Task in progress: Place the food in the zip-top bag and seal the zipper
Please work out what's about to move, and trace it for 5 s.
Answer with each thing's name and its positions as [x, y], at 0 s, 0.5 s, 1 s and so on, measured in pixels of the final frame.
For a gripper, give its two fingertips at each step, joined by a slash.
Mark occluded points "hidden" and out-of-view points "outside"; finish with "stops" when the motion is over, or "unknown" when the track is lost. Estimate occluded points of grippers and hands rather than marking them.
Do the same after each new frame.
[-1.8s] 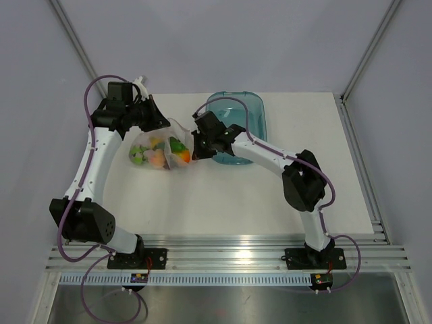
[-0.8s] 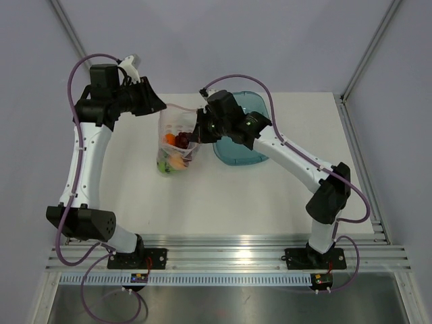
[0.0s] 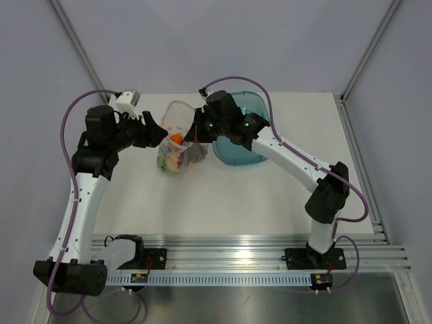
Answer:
clear zip-top bag of toy food: [181, 138] [181, 138] [184, 138] [186, 138] [186, 137] [186, 138] [186, 138] [186, 138] [186, 138] [186, 144] [188, 149]
robot's left gripper: [154, 130]/[167, 131] [165, 128]/[168, 129] [165, 122]/[165, 122] [163, 119]/[163, 119] [164, 119]/[164, 119] [164, 120]/[164, 120] [164, 120]/[164, 120] [164, 120]/[164, 120] [164, 120]/[164, 120] [149, 112]/[170, 113] [198, 109]/[210, 124]
robot's right gripper: [186, 139]/[186, 139] [186, 139]/[186, 139] [189, 131]/[199, 127] [227, 132]/[235, 119] [219, 134]/[224, 124] [214, 127]/[215, 124] [213, 128]/[214, 125] [212, 129]/[214, 123] [213, 131]/[214, 129] [214, 130]/[214, 130] [216, 136]/[216, 136]

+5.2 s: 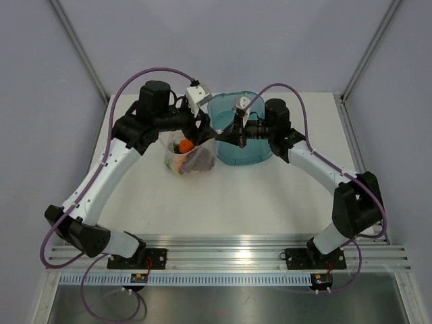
clear zip-top bag of toy food: [190, 150] [196, 155] [197, 156] [197, 156] [199, 157] [200, 156] [201, 155] [203, 155] [204, 157] [206, 157] [206, 187]
robot's left gripper: [208, 118]/[218, 133] [219, 122]/[226, 137] [218, 135]/[222, 148] [220, 132]/[222, 146] [224, 136]/[224, 139] [220, 136]/[220, 136] [192, 135]/[192, 136] [168, 139]/[168, 139] [162, 140]/[163, 140] [158, 137]/[162, 143] [141, 117]/[161, 135]
robot's right gripper: [216, 137]/[216, 137] [217, 139]/[217, 139] [217, 141]/[217, 141] [217, 142]/[217, 142] [218, 141]/[218, 141] [220, 138]/[220, 138] [224, 136]/[224, 136] [228, 135]/[228, 135] [237, 140]/[237, 140] [238, 142]/[238, 142] [245, 151]/[262, 134]

